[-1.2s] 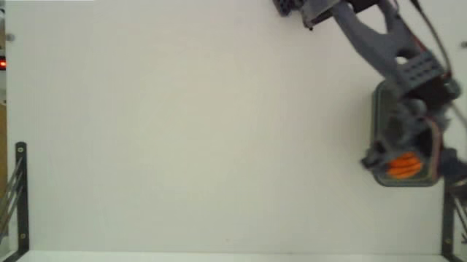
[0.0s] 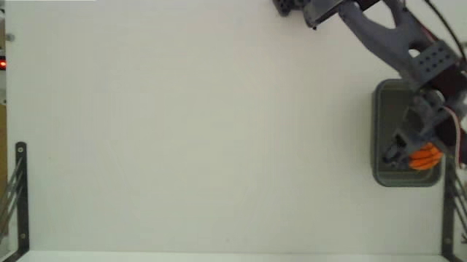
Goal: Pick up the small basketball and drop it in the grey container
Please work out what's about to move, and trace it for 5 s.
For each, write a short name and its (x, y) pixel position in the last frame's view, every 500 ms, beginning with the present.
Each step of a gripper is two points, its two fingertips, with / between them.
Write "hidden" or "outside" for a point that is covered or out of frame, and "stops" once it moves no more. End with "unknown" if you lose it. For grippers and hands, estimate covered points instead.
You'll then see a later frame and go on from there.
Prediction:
small orange basketball: (423, 152) (414, 146) (398, 135) (402, 134) (405, 132) (409, 130) stops
gripper: (429, 145)/(396, 103) (431, 144)/(387, 89) (431, 144)/(387, 89) (431, 144)/(387, 89) (431, 144)/(387, 89) (431, 144)/(387, 89) (431, 144)/(387, 89) (431, 144)/(387, 89) (414, 145)/(375, 86) (385, 142)/(356, 80) (354, 132)/(336, 69)

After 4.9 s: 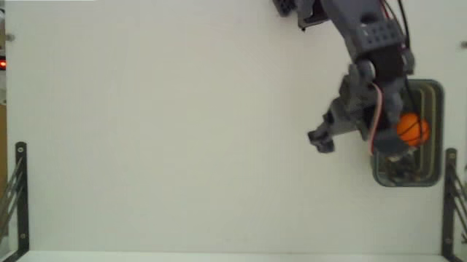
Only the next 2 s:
gripper: (360, 135)/(340, 72) (334, 121)/(325, 59) (318, 112)/(316, 51) (316, 109)/(315, 49) (316, 109)/(315, 49)

